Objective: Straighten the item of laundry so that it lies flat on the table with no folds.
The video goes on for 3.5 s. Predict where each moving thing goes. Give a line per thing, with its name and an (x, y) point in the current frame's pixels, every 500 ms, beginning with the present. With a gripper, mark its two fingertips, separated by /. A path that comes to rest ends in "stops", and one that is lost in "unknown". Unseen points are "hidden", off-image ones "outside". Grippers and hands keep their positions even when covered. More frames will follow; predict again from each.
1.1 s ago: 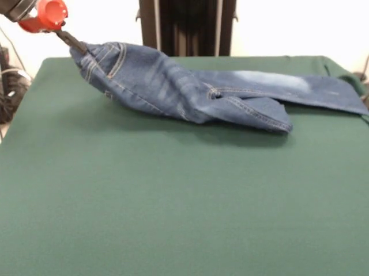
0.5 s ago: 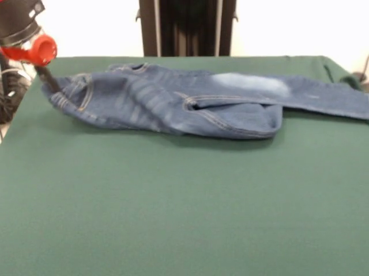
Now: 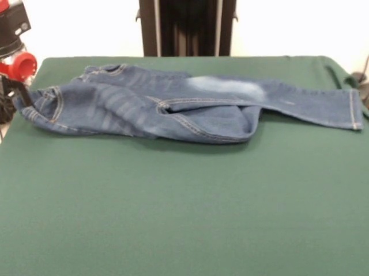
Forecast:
blue jeans: (170, 105) (146, 108) (133, 109) (127, 110) stops
gripper: (29, 104)/(29, 104) (3, 103)/(3, 103) outside outside outside outside outside outside

